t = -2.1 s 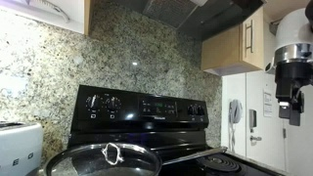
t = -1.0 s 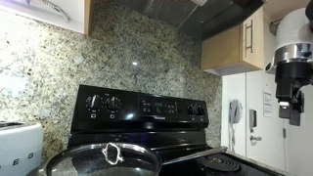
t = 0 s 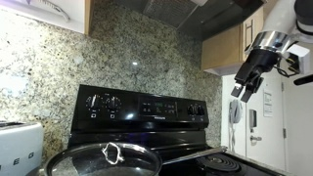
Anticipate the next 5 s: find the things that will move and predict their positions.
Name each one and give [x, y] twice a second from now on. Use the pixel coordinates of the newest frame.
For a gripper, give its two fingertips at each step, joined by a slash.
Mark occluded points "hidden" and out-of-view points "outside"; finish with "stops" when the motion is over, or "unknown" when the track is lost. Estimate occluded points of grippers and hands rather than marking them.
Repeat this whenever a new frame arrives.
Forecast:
gripper: [242, 102]/[234, 96] [220, 97]/[210, 93] [206, 100]/[194, 99] [205, 102]/[193, 101] [202, 107]/[191, 107] [190, 105]/[179, 106] [174, 98]/[164, 98] [171, 97]/[161, 97] [171, 98]/[160, 98] [183, 92]/[175, 93] [186, 96]/[178, 98]

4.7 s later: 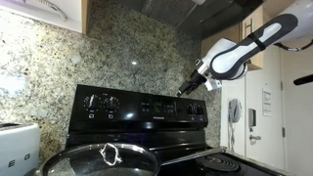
gripper: [186, 94]/[178, 96] [186, 95]/[178, 98] [186, 95]/[178, 98] [186, 95]/[178, 98] [183, 99]/[175, 102] [175, 105]/[167, 109] [170, 107]/[163, 112] [167, 103]/[162, 109] [167, 103]/[161, 109] [167, 103]/[161, 109] [165, 105]/[159, 111]

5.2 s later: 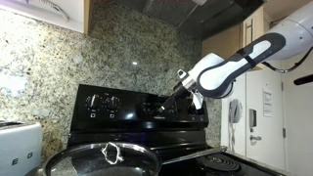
gripper: [165, 105]/[160, 111] [165, 106]/[160, 112] [163, 107]/[158, 114] [163, 105]/[158, 111] [162, 108]/[160, 111] [163, 108]/[163, 108] [164, 105]/[164, 105] stops

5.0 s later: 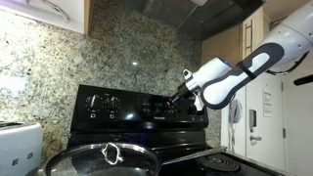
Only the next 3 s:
gripper: [166, 104]/[166, 105] [166, 105]/[166, 105] [164, 105]/[164, 105] [155, 106]/[155, 107] [151, 107]/[151, 107] [157, 107]/[157, 108] [159, 106]/[158, 109]

